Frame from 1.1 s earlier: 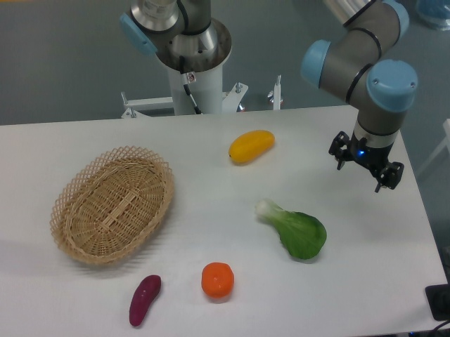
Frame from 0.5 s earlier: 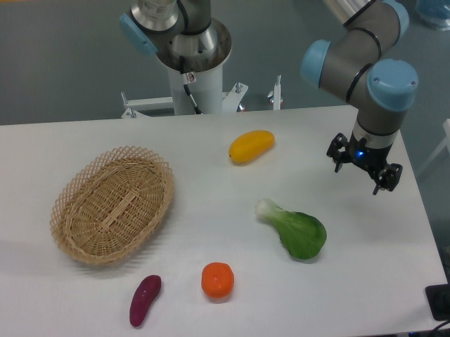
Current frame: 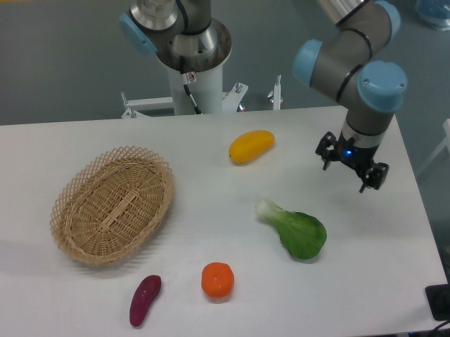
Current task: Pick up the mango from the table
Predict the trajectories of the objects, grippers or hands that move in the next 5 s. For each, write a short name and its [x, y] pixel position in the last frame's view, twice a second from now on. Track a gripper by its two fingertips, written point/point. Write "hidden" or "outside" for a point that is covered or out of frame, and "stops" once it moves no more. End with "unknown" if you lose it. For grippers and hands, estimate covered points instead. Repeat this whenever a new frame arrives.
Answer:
yellow mango: [252, 146] [252, 146] [252, 146] [252, 146] [252, 146] [252, 146] [252, 146] [258, 150] [276, 155] [296, 161] [326, 180]
gripper: [360, 188]/[326, 168] [331, 176]/[300, 155] [278, 154]/[252, 132] [266, 154]/[242, 132] [261, 154]/[237, 131] [262, 159]/[238, 137] [259, 161]/[238, 140] [257, 157]/[249, 150] [268, 157]/[262, 151] [297, 168]/[289, 161] [330, 187]/[321, 182]

